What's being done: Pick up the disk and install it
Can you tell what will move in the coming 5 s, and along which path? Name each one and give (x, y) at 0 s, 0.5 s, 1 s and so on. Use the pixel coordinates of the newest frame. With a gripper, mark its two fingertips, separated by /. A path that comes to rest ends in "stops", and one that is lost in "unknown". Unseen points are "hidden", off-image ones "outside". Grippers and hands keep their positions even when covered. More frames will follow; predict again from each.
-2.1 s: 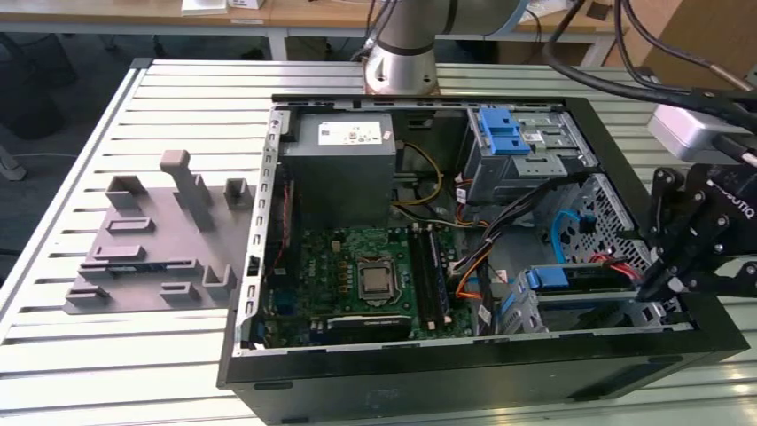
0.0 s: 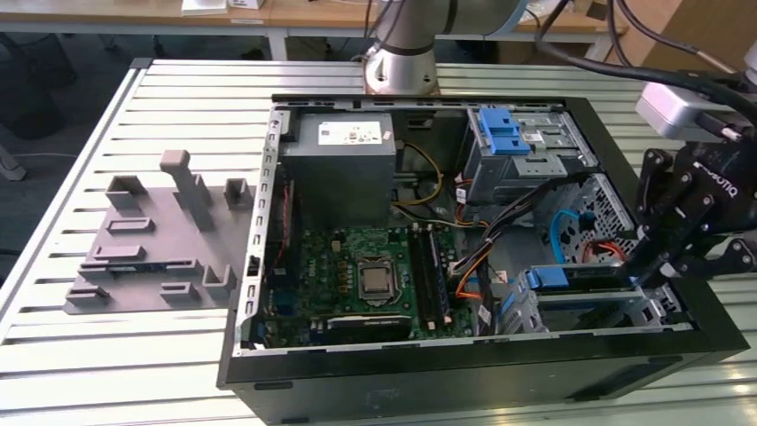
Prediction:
gripper: (641, 264)/(653, 282) (635, 255)/(647, 272) (630, 247)/(641, 264) (626, 240)/(636, 256) (623, 234)/(634, 250) (623, 233)/(633, 248) (627, 235)/(637, 250) (627, 239)/(637, 255) (627, 240)/(637, 256) (629, 247)/(632, 252) (625, 247)/(629, 252)

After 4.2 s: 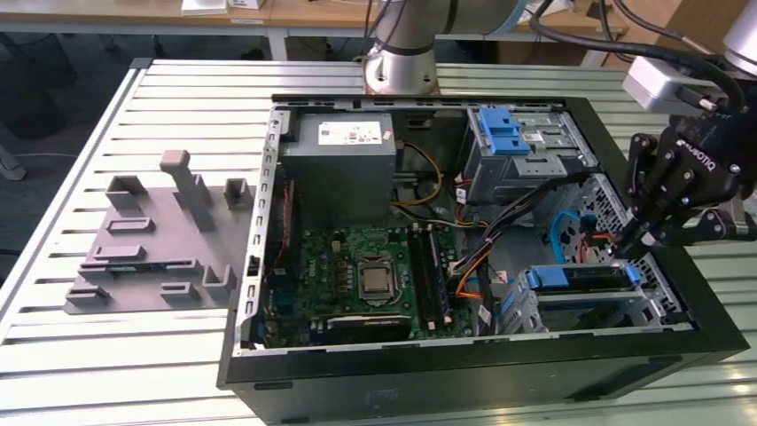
gripper: (628, 244)/(635, 253) (627, 247)/(630, 252) (624, 248)/(627, 253) (621, 251)/(625, 256) (620, 254)/(624, 259) (617, 256)/(620, 261) (615, 256)/(618, 261) stops

